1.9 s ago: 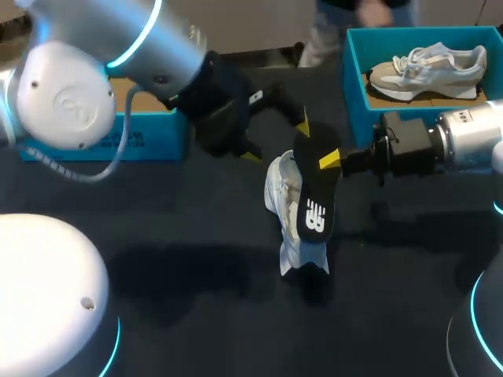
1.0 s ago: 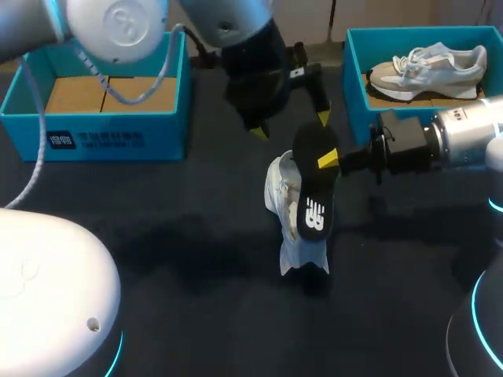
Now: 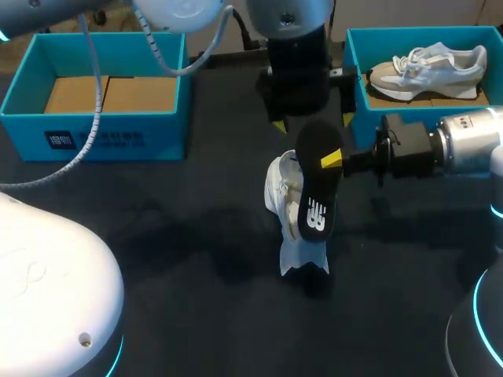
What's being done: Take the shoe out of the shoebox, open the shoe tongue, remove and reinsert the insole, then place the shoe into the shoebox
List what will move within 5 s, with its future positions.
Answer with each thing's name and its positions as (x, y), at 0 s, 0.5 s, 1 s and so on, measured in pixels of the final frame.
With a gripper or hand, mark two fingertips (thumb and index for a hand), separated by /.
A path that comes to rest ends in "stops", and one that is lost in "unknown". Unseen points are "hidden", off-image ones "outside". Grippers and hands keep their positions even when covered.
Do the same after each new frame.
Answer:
black and blue insole: (317, 180) (319, 178) (321, 177) (323, 175) (323, 176) (322, 177) (317, 179) (308, 182) (301, 185) (298, 183) (296, 183)
robot's left gripper: (341, 122)/(288, 129) (348, 110)/(297, 121) (320, 107)/(276, 125) (289, 114)/(255, 138) (265, 118)/(247, 145) (253, 122)/(247, 151) (251, 133)/(251, 163) (271, 134)/(273, 164) (288, 139)/(288, 161) (295, 146)/(295, 159) (300, 148)/(300, 157)
robot's right gripper: (322, 166)/(322, 168) (325, 164)/(325, 165) (329, 163)/(329, 164) (327, 160)/(328, 162) (327, 161)/(327, 162) (327, 162)/(327, 164) (322, 164)/(322, 165) (313, 165)/(313, 166) (303, 170)/(303, 171) (301, 168)/(301, 169) (299, 168)/(299, 169)

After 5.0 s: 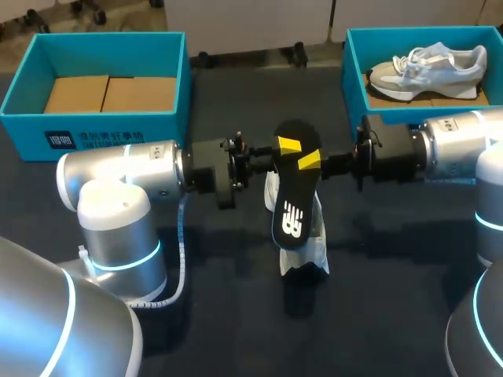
black and blue insole: (296, 183) (294, 184) (293, 187) (290, 191) (290, 187) (291, 189) (289, 188) (280, 178) (274, 166) (269, 154) (269, 154)
smartphone in red case: hidden hidden hidden hidden hidden hidden hidden hidden hidden (233, 28) (219, 23)
hand on the left: outside outside outside outside outside outside outside outside outside (237, 2)/(224, 30) (215, 4)/(211, 27)
hand on the right: outside outside outside outside outside outside (440, 19)/(458, 30) (345, 64)/(365, 68) (346, 67)/(365, 72) stops
robot's left gripper: (300, 148)/(300, 157) (300, 154)/(300, 156) (297, 155)/(297, 158) (294, 163)/(294, 165) (293, 156)/(293, 159) (293, 157)/(293, 160) (294, 162)/(294, 165) (283, 161)/(283, 164) (278, 157)/(278, 160) stops
robot's right gripper: (299, 168)/(299, 169) (298, 168)/(298, 170) (314, 168)/(320, 189) (331, 168)/(342, 185) (337, 169)/(347, 173) (337, 169)/(347, 173) (339, 169)/(349, 168) (355, 181)/(361, 156) (359, 185)/(364, 156) (363, 192)/(366, 157) (364, 193)/(364, 153)

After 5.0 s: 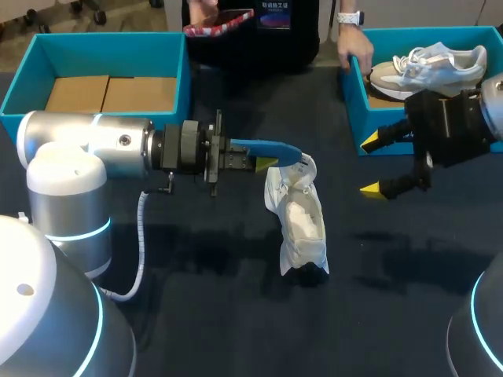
black and blue insole: (269, 154) (275, 152) (288, 171) (298, 191) (294, 208) (295, 210) (298, 213) (303, 213) (306, 214) (307, 217) (307, 219)
smartphone in red case: (219, 23) (205, 13) (196, 3) (179, 2) (193, 7) hidden hidden (167, 2) hidden hidden hidden
hand on the left: (215, 4)/(211, 27) (201, 6)/(214, 21) (196, 2)/(203, 14) (192, 2)/(201, 16) (189, 2)/(206, 17) outside outside (174, 1)/(189, 10) (183, 1)/(197, 9) (198, 2)/(212, 6) (203, 3)/(219, 7)
robot's left gripper: (278, 156)/(278, 159) (288, 164)/(288, 167) (302, 181)/(302, 184) (307, 194)/(307, 197) (299, 205)/(299, 208) (299, 206)/(299, 209) (302, 211)/(303, 214) (309, 214)/(309, 217) stops
robot's right gripper: (364, 193)/(364, 153) (368, 210)/(369, 167) (366, 218)/(369, 178) (368, 227)/(367, 186) (361, 230)/(358, 189) (348, 228)/(346, 188) stops

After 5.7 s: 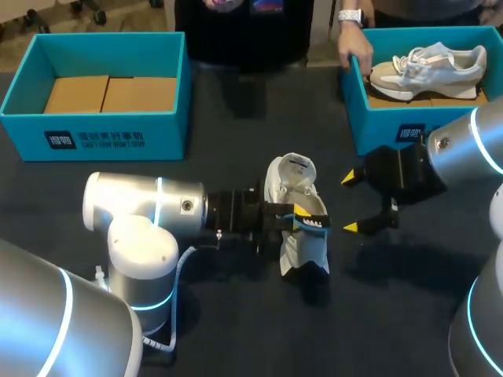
black and blue insole: (308, 221) (308, 227) (310, 225) (309, 224) (307, 221) (305, 219) (303, 216) (302, 217) (301, 213) (300, 209) (303, 209)
smartphone in red case: (222, 1) (230, 6) (258, 87) (271, 108) (270, 109) (270, 109) (270, 109) (259, 111) (255, 109) (217, 129) (227, 144)
hand on the left: (210, 6)/(229, 9) (209, 13)/(229, 15) (263, 83)/(277, 101) (254, 99)/(248, 110) (222, 79)/(221, 90) (236, 81)/(236, 90) (263, 115)/(257, 128) (251, 98)/(238, 112) (242, 97)/(237, 105) (209, 106)/(202, 115) (219, 121)/(214, 129)
hand on the right: (347, 69)/(365, 75) (347, 69)/(365, 75) (347, 69)/(365, 75) (347, 68)/(365, 75) (347, 47)/(356, 57) (348, 31)/(350, 43) (350, 64)/(367, 71) stops
robot's left gripper: (309, 218)/(309, 221) (310, 215)/(310, 225) (313, 207)/(312, 225) (307, 213)/(306, 227) (302, 223)/(302, 226) (300, 217)/(300, 219) (300, 218)/(300, 222) (300, 213)/(300, 226) (300, 225)/(300, 227) (298, 220)/(298, 223) (303, 218)/(303, 223)

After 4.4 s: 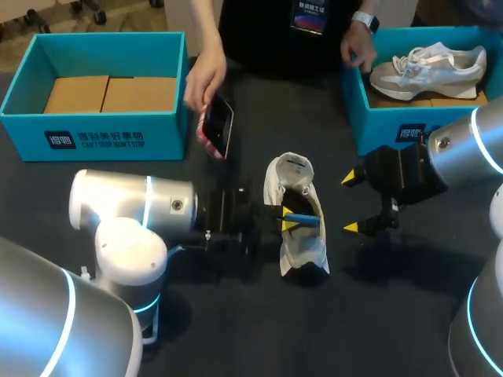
smartphone in red case: (215, 126) (225, 141) (225, 139) (240, 118) (246, 97) (228, 112) (206, 135) (199, 141) (198, 147) (197, 148) (212, 67)
hand on the left: (207, 103)/(200, 112) (217, 118)/(211, 126) (216, 118)/(211, 126) (226, 103)/(222, 111) (231, 86)/(228, 93) (215, 98)/(211, 106) (194, 117)/(190, 126) (186, 124)/(182, 133) (187, 129)/(182, 137) (187, 130)/(182, 139) (201, 59)/(194, 68)
hand on the right: (349, 64)/(366, 72) (349, 64)/(366, 73) (349, 64)/(366, 73) (349, 64)/(366, 73) (349, 64)/(366, 72) (347, 43)/(364, 51) (345, 16)/(361, 23) (319, 16)/(322, 28) (319, 27)/(319, 44) (322, 28)/(325, 42) outside
robot's left gripper: (297, 220)/(297, 222) (301, 219)/(301, 222) (306, 215)/(306, 227) (306, 224)/(305, 227) (304, 222)/(304, 224) (304, 212)/(303, 225) (302, 216)/(301, 229) (304, 228)/(303, 230) (305, 222)/(305, 224) (304, 209)/(301, 228) (301, 215)/(298, 231)

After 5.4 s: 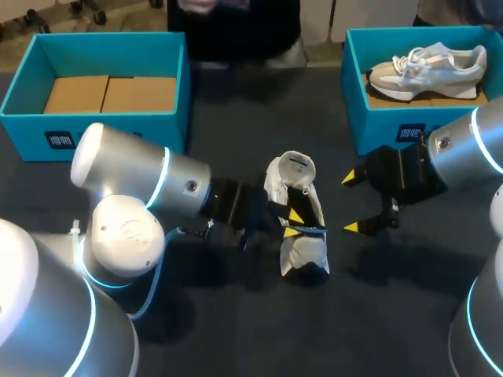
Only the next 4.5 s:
robot's left gripper: (300, 224)/(298, 232) (296, 230)/(296, 231) (303, 223)/(302, 224) (306, 216)/(302, 228) (301, 228)/(301, 230) (309, 203)/(301, 232) (300, 182)/(283, 222) (295, 167)/(266, 205) (292, 163)/(254, 192) (295, 164)/(253, 188)
robot's right gripper: (348, 228)/(346, 188) (348, 228)/(346, 188) (348, 228)/(346, 188) (348, 228)/(346, 188) (348, 228)/(346, 188) (348, 228)/(346, 188) (348, 228)/(346, 188) (348, 228)/(346, 188) (368, 225)/(366, 185) (403, 207)/(397, 168)

